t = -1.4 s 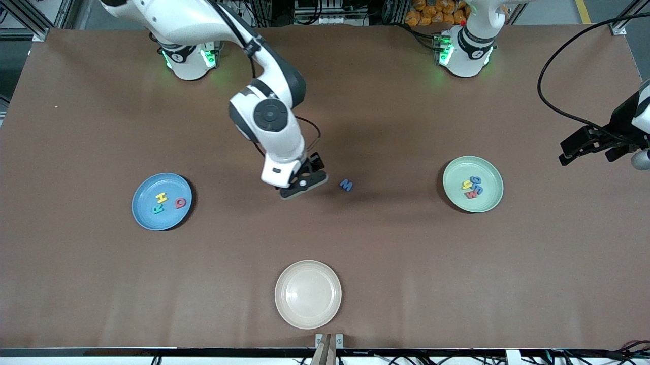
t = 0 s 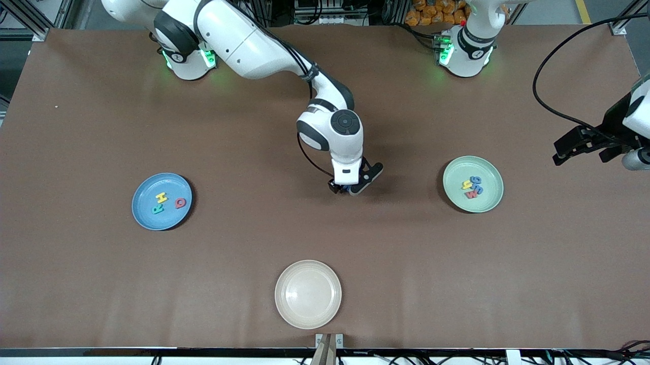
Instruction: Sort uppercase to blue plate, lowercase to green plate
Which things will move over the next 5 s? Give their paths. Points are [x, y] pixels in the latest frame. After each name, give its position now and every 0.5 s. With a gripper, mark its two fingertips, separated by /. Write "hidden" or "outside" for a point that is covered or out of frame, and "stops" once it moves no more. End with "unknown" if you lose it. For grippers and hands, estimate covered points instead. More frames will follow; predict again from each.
robot's right gripper: [340, 191]/[354, 178] [339, 191]/[352, 179] [343, 189]/[350, 183] [343, 189]/[350, 183] [312, 188]/[321, 183] [196, 194]/[208, 190] [141, 186]/[152, 184] [140, 192]/[155, 189] [104, 197]/[136, 192] [52, 181]/[93, 177] [26, 157]/[69, 154]

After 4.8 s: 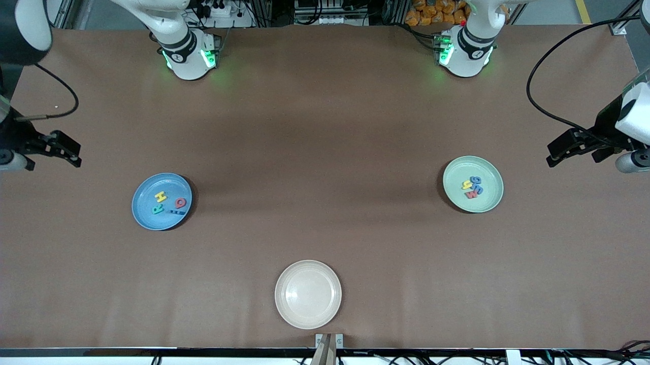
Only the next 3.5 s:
robot's left gripper: [551, 164]/[592, 159] [550, 164]/[591, 159] [551, 164]/[593, 160] [552, 164]/[594, 159] [550, 163]/[592, 159] [544, 163]/[586, 159] [544, 162]/[586, 159] [532, 151]/[573, 148]
robot's right gripper: [35, 168]/[78, 165] [19, 147]/[63, 144] [20, 139]/[65, 135] [36, 135]/[78, 129] [45, 135]/[85, 129] [51, 139]/[91, 133] stops

